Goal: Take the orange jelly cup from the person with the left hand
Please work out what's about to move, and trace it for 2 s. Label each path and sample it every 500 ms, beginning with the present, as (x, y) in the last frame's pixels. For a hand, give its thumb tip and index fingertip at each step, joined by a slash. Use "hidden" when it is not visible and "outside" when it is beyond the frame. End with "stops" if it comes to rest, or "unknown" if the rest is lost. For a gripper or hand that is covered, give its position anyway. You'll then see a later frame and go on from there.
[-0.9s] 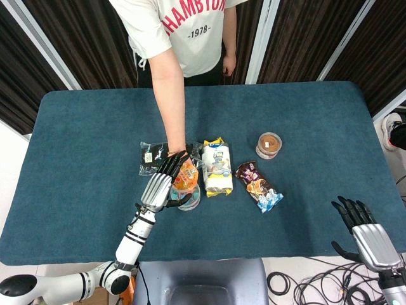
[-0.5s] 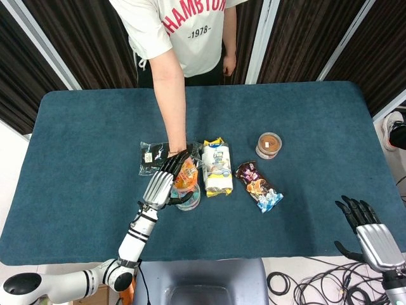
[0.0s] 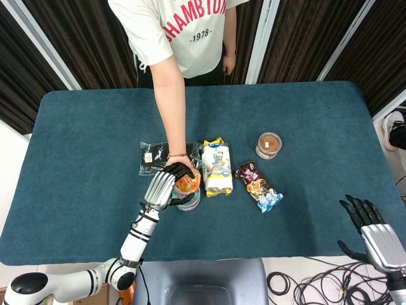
orange jelly cup: (187, 180) (181, 176) (133, 188) (109, 200) (115, 208)
left robot hand: (194, 194)/(193, 177) (188, 191)/(186, 180) (142, 199)/(138, 189) (117, 209)/(113, 195) (121, 217)/(119, 196)
right robot hand: (338, 241)/(339, 201) (336, 242)/(337, 202) (331, 242)/(331, 202) stops

